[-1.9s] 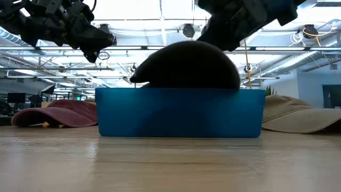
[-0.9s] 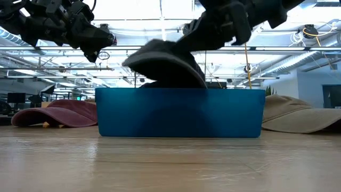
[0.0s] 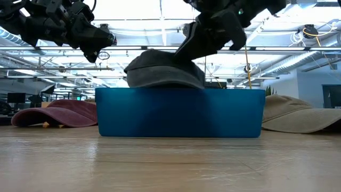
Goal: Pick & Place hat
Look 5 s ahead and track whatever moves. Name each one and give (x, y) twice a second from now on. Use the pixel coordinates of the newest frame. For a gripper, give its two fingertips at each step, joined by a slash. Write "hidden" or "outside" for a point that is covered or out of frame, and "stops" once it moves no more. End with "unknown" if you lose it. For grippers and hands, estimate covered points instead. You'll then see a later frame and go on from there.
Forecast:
black cap: (165, 77) (165, 83) (165, 83) (166, 83) (167, 82) (167, 91) (157, 99) (166, 95) (172, 92) stops
blue plastic bin: (180, 113) (180, 113) (180, 113) (179, 113) (177, 113) (177, 113) (164, 113) (173, 113) (181, 113) stops
robot's left gripper: (114, 42)/(111, 37) (114, 42)/(111, 37) (114, 42)/(111, 37) (114, 42)/(111, 37) (114, 42)/(111, 37) (114, 40)/(111, 34) (114, 40)/(111, 35) (113, 42)/(110, 36) (114, 40)/(111, 35) (114, 40)/(111, 34) (117, 47)/(115, 43)
robot's right gripper: (170, 61)/(170, 61) (165, 68)/(166, 67) (167, 33)/(167, 35) (182, 68)/(183, 69) (171, 17)/(172, 23) (153, 84)/(156, 85) (160, 126)/(163, 124) (163, 81)/(165, 82) (153, 52)/(155, 56) (170, 28)/(173, 31) (218, 42)/(220, 45)

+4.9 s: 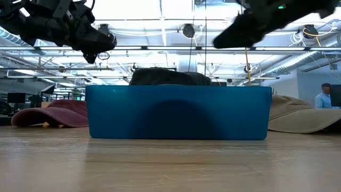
tan cap: (296, 114) (296, 114) (296, 114) (296, 114) (296, 114) (296, 115) (297, 111) (286, 92) (229, 32) (178, 39) (170, 47)
robot's left gripper: (116, 46)/(114, 42) (119, 46)/(119, 44) (119, 22)/(120, 19) (121, 21)/(120, 16) (121, 36)/(121, 32) (121, 33)/(121, 28) (121, 28)/(120, 23) (121, 22)/(120, 16) (120, 16)/(118, 10) (119, 3)/outside (137, 25)/(137, 29)
robot's right gripper: (211, 43)/(213, 46) (220, 67)/(221, 69) (257, 72)/(256, 74) (298, 85)/(293, 88) (295, 103)/(288, 101) (294, 110)/(289, 108) (300, 110)/(299, 110) (288, 82)/(288, 82) (228, 11)/(228, 11) (182, 27)/(182, 27) (175, 39)/(175, 39)

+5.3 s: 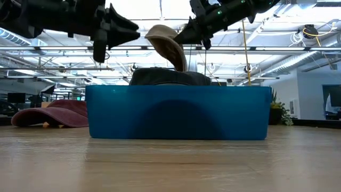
tan cap: (168, 48) (164, 51) (163, 54) (161, 56) (147, 60) (128, 65) (112, 68) (93, 76) (93, 87) (93, 89) (91, 97)
robot's left gripper: (140, 28)/(141, 35) (142, 30)/(144, 46) (157, 31)/(159, 43) (154, 39)/(154, 39) (137, 46)/(138, 47) (113, 47)/(114, 47) (93, 43)/(94, 43) (86, 56)/(86, 57) (89, 69)/(89, 70) (89, 70)/(89, 71) (85, 81)/(88, 86)
robot's right gripper: (175, 39)/(175, 39) (171, 43)/(171, 43) (169, 41)/(169, 41) (170, 44)/(170, 44) (169, 42)/(170, 45) (179, 55)/(179, 59) (197, 38)/(197, 42) (205, 26)/(204, 31) (205, 29)/(205, 33) (206, 33)/(205, 36) (206, 33)/(205, 36)

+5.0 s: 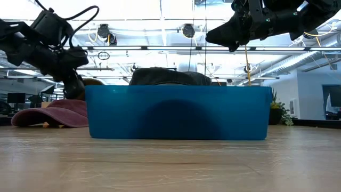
tan cap: (91, 97) (92, 99) (90, 103) (88, 107) hidden hidden hidden hidden hidden hidden hidden
robot's left gripper: (85, 81)/(88, 86) (91, 78)/(98, 82) (105, 71)/(112, 64) (85, 93)/(92, 91) (73, 96)/(79, 97) (87, 90)/(92, 89) (97, 92)/(102, 91) (91, 111)/(96, 111) (102, 92)/(106, 90) (116, 61)/(116, 56) (103, 51)/(105, 49)

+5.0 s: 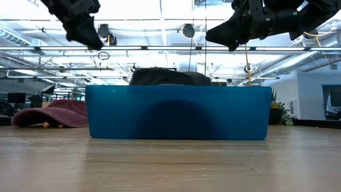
maroon cap: (59, 114) (59, 114) (59, 114) (59, 114) (59, 114) (58, 114) (58, 111) (72, 89) (98, 71) (98, 82) (92, 100)
robot's left gripper: (103, 51)/(105, 49) (71, 79)/(71, 80) (67, 88)/(62, 91) (62, 101)/(59, 102) (59, 104)/(58, 105) (60, 105)/(59, 106) (54, 113)/(53, 114) (65, 78)/(65, 78) (93, 65)/(92, 66) (94, 76)/(93, 76) (90, 92)/(90, 92)
robot's right gripper: (206, 32)/(205, 35) (206, 33)/(205, 37) (207, 36)/(206, 40) (207, 39)/(206, 42) (207, 39)/(206, 42) (207, 39)/(206, 42) (209, 37)/(208, 41) (216, 32)/(215, 36) (217, 33)/(216, 37) (219, 37)/(217, 41) (219, 37)/(217, 41)

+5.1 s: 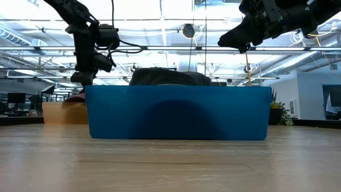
maroon cap: (91, 104) (93, 105) (93, 106) (94, 106) (93, 107) (91, 110) stops
robot's left gripper: (90, 91)/(89, 92) (97, 88)/(96, 92) (94, 85)/(94, 90) (99, 75)/(99, 79) (84, 93)/(89, 94) (90, 102)/(95, 104) (89, 109)/(94, 111) (96, 89)/(101, 89) (106, 66)/(111, 64) (132, 53)/(134, 47) (129, 40)/(128, 34)
robot's right gripper: (219, 37)/(217, 41) (219, 37)/(217, 41) (219, 37)/(217, 41) (219, 37)/(217, 41) (219, 39)/(218, 42) (219, 39)/(218, 42) (218, 42)/(217, 45) (218, 42)/(217, 45) (218, 44)/(217, 47) (222, 66)/(223, 68) (227, 81)/(229, 82)

